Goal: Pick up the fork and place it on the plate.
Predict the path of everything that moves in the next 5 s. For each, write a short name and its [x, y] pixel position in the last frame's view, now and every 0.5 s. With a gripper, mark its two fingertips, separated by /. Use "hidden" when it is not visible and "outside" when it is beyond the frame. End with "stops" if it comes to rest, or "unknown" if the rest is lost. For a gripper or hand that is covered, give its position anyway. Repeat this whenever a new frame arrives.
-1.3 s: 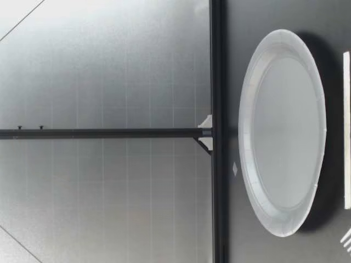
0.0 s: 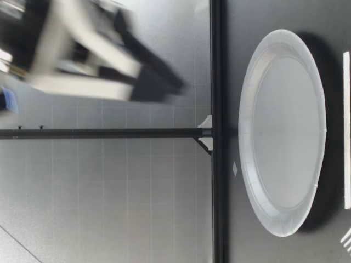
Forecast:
white plastic fork: [347, 242] [347, 242] [347, 242] [347, 242] [348, 243] [261, 230] [131, 210] hidden hidden hidden hidden
right gripper: [169, 100]/[185, 87] [350, 171]/[341, 147] outside outside outside outside [70, 262]/[82, 254] outside outside outside outside

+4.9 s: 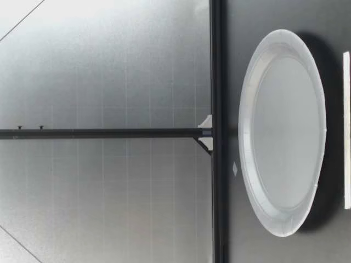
white plastic fork: hidden hidden [90, 236] [163, 232] [249, 227] [282, 223] [290, 224] [293, 227] stops
right gripper: outside outside [93, 90]/[118, 92] [118, 95]/[139, 96] [139, 96]/[159, 96] [146, 95]/[165, 95] [148, 95]/[168, 95] [148, 93]/[166, 92] [136, 74]/[149, 71] [125, 55]/[133, 49] [118, 43]/[123, 36]

